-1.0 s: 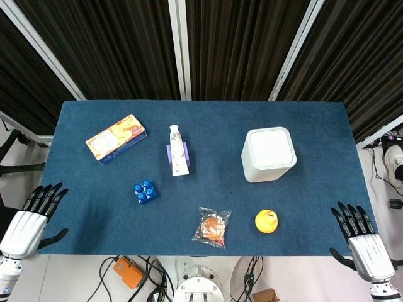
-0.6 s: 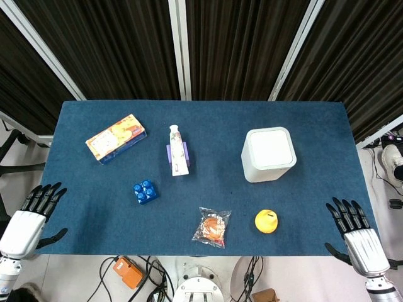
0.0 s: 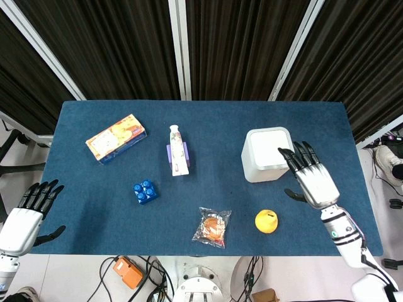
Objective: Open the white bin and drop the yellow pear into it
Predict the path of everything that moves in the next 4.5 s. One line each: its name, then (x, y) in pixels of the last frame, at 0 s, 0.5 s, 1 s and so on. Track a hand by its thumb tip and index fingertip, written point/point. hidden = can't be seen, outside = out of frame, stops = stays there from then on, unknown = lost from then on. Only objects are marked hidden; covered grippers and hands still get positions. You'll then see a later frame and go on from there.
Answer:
yellow pear: (266, 221) (266, 221) (266, 221) (266, 221) (266, 221) (268, 221) (288, 177) (276, 152) (263, 163) (263, 162)
right robot hand: (285, 190)/(278, 148) (272, 191)/(262, 152) (276, 189)/(268, 148) (287, 219)/(277, 180) (279, 236)/(262, 200) (276, 232)/(264, 207) (288, 191)/(288, 162) (281, 164)/(280, 129) (296, 188)/(295, 143) (336, 240)/(341, 198)

